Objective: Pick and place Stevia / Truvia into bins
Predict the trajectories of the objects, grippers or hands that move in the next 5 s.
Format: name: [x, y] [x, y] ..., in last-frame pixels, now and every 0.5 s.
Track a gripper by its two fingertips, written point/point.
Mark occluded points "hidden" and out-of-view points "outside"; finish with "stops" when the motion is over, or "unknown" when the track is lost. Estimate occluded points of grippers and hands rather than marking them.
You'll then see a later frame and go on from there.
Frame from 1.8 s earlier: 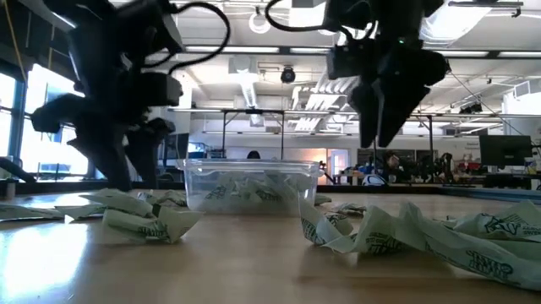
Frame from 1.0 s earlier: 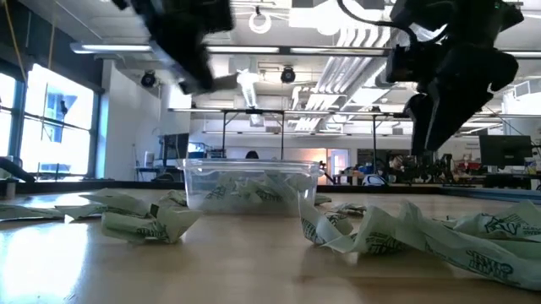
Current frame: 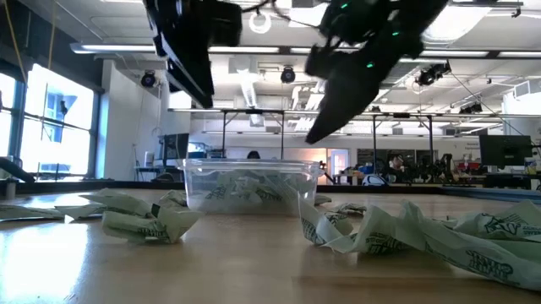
green stevia packet: hidden hidden hidden hidden [263, 162] [255, 171] [256, 178] stops
green stevia packet: [175, 199] [175, 199] [175, 199] [175, 199] [175, 199] [175, 199] [175, 199] [175, 199] [175, 199] [174, 195] [211, 167]
robot's left gripper: [210, 108]/[212, 94] [139, 109]/[142, 97] [112, 130]/[112, 120] [126, 126]/[127, 114] [150, 152]/[154, 144] [172, 183]/[173, 179] [179, 180]/[177, 180] [186, 194]/[176, 196] [204, 179]/[204, 176] [199, 201]/[196, 199] [218, 184]/[218, 184]
robot's right gripper: [307, 139]/[305, 143] [274, 197]/[273, 195] [283, 203]/[283, 201] [289, 204]/[289, 204] [269, 147]/[268, 147] [285, 138]/[276, 147] [333, 140]/[317, 143] [368, 165]/[351, 166] [364, 163]/[350, 164] [358, 164]/[345, 162] [359, 165]/[347, 162]

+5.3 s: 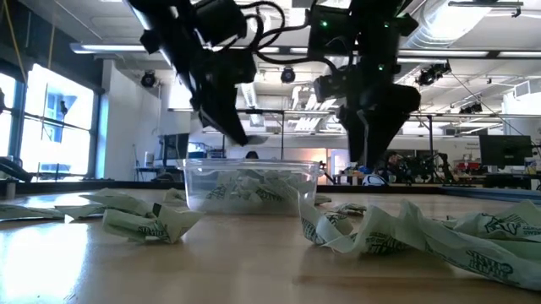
clear plastic container: [251, 187] [251, 187] [251, 187] [251, 187] [251, 187] [251, 187] [251, 187] [242, 186] [216, 186] stops
green stevia packet: [241, 177] [241, 179] [243, 183] [243, 183] [243, 183] [243, 183] [243, 184] [234, 187] [208, 186] stops
green stevia packet: [256, 178] [258, 179] [266, 180] [266, 180] [266, 180] [266, 180] [267, 181] [262, 185] [236, 184] stops
green stevia packet: [249, 140] [240, 142] [242, 181] [245, 177] [245, 177] [245, 177] [244, 179] [233, 185] [203, 182] stops
robot's left gripper: [245, 143]/[246, 142] [234, 142]/[235, 141] [228, 186]/[232, 183] [233, 177]/[242, 167] [235, 176]/[244, 165] [240, 154]/[248, 144] [270, 142]/[279, 128] [228, 192]/[233, 187] [213, 142]/[219, 139] [171, 180]/[180, 179] [184, 192]/[193, 188]
robot's right gripper: [369, 167]/[354, 163] [403, 165]/[381, 163] [391, 153]/[375, 153] [387, 151]/[374, 152] [386, 151]/[374, 152] [387, 151]/[374, 152] [404, 166]/[386, 165] [400, 165]/[381, 163] [391, 162]/[375, 160] [353, 147]/[350, 150] [357, 152]/[358, 157]

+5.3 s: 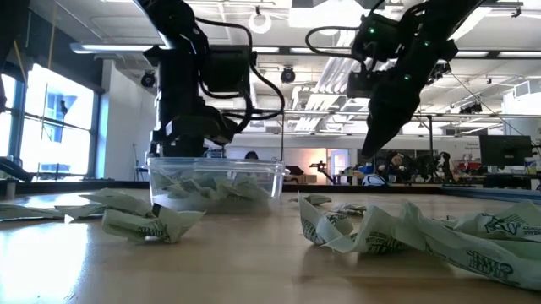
green stevia packet: hidden hidden [243, 133] [220, 172] [218, 176] stops
green stevia packet: hidden hidden hidden hidden hidden hidden hidden [270, 198] [259, 163] [247, 128] [236, 121]
robot's left gripper: [176, 202]/[182, 203] [184, 201]/[185, 201] [238, 141]/[239, 140] [222, 157]/[229, 151] [190, 117]/[199, 110] [151, 126]/[159, 121] [163, 124]/[170, 117] [176, 120]/[181, 109] [172, 111]/[180, 98] [157, 76]/[170, 59] [155, 62]/[166, 42]
robot's right gripper: [363, 155]/[363, 159] [366, 155]/[367, 159] [364, 133]/[366, 141] [365, 128]/[363, 136] [321, 128]/[326, 145] [248, 163]/[272, 172] [258, 196]/[282, 199] [270, 203]/[283, 203] [250, 169]/[250, 169] [247, 129]/[247, 129] [237, 122]/[237, 122]

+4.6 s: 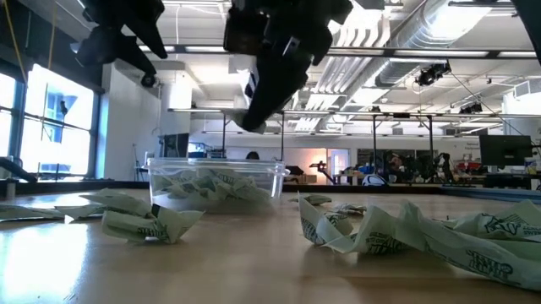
green stevia packet: [245, 121] [233, 121] [233, 142] [237, 164] [239, 182] stops
robot's left gripper: [155, 74]/[168, 56] [147, 62]/[158, 43] [125, 56]/[133, 41] [123, 53]/[132, 38] [124, 53]/[134, 38] [126, 57]/[135, 42] [125, 57]/[134, 43] [123, 59]/[132, 45] stops
robot's right gripper: [247, 126]/[247, 126] [236, 124]/[236, 124] [225, 143]/[225, 143] [248, 168]/[244, 174] [254, 153]/[247, 165] [257, 129]/[244, 137] [271, 149]/[259, 152] [265, 179]/[255, 177] [253, 196]/[244, 193] [251, 197]/[246, 196] [253, 203]/[252, 203]

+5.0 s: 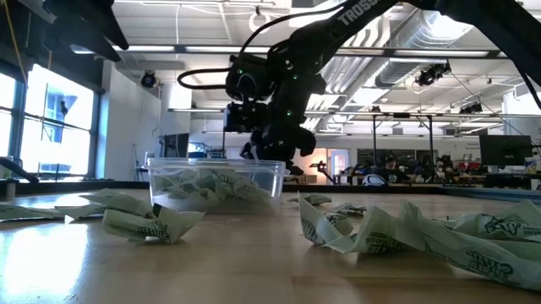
green stevia packet: hidden [238, 173] [234, 152] [230, 136] [223, 167] [221, 176] stops
green stevia packet: [311, 200] [311, 200] [311, 200] [311, 200] [311, 200] [311, 200] [311, 200] [311, 200] [280, 151] [246, 145] [240, 178]
robot's left gripper: [120, 61]/[130, 47] [120, 61]/[129, 48] [121, 60]/[131, 46] [126, 64]/[136, 52] [125, 72]/[133, 61] [132, 68]/[138, 58] [131, 68]/[139, 58] [131, 68]/[138, 58] [130, 69]/[137, 59] [128, 70]/[134, 59] [122, 72]/[126, 61]
robot's right gripper: [253, 203]/[251, 203] [239, 182]/[239, 182] [235, 140]/[235, 140] [235, 137]/[235, 137] [270, 148]/[266, 153] [311, 158]/[307, 158] [315, 190]/[308, 187] [316, 206]/[309, 205] [318, 175]/[318, 175] [238, 138]/[240, 146] [340, 179]/[343, 181]

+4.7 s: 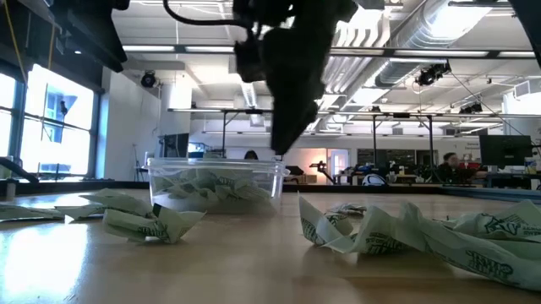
clear plastic container: [216, 186] [216, 186] [216, 186] [216, 186] [216, 186] [216, 186] [217, 186] [224, 186] [245, 186] [280, 186] [283, 186]
green stevia packet: [208, 186] [208, 186] [208, 186] [208, 186] [208, 186] [208, 186] [209, 186] [217, 186] [237, 186] [272, 186] [276, 186]
green stevia packet: [236, 184] [236, 184] [236, 184] [236, 184] [236, 184] [236, 184] [237, 184] [244, 184] [264, 184] [298, 184] [301, 184]
green stevia packet: [203, 182] [203, 182] [203, 182] [203, 182] [203, 182] [203, 182] [204, 182] [212, 182] [232, 182] [267, 182] [270, 182]
green stevia packet: [217, 177] [217, 177] [217, 177] [217, 177] [217, 177] [217, 177] [219, 177] [226, 177] [247, 177] [281, 177] [285, 177]
green stevia packet: [239, 182] [239, 182] [239, 182] [239, 182] [239, 182] [239, 182] [241, 182] [247, 182] [267, 182] [300, 182] [303, 182]
green stevia packet: [221, 176] [221, 176] [221, 176] [221, 176] [221, 176] [221, 176] [223, 176] [230, 176] [250, 176] [285, 177] [288, 177]
green stevia packet: [240, 177] [240, 178] [240, 178] [240, 179] [240, 179] [240, 179] [241, 179] [248, 179] [268, 179] [301, 180] [304, 180]
green stevia packet: [347, 209] [347, 209] [346, 209] [346, 209] [299, 193] [252, 176] [215, 162] [219, 162] [238, 163] [273, 165] [276, 165]
robot's left gripper: [122, 71]/[127, 60] [122, 72]/[126, 61] [120, 72]/[123, 61] [120, 72]/[124, 61] [110, 79]/[114, 70] [113, 95]/[119, 90] [124, 126]/[128, 117] [101, 139]/[101, 126] [163, 183]/[174, 171] [165, 157]/[168, 141] [104, 175]/[110, 166]
robot's right gripper: [273, 146]/[276, 154] [332, 192]/[346, 188] [354, 190]/[371, 184] [354, 228]/[369, 223] [328, 188]/[330, 188] [250, 129]/[251, 129] [252, 146]/[262, 152] [342, 167]/[330, 164] [361, 170]/[346, 163] [368, 169]/[355, 161] [367, 169]/[354, 162]

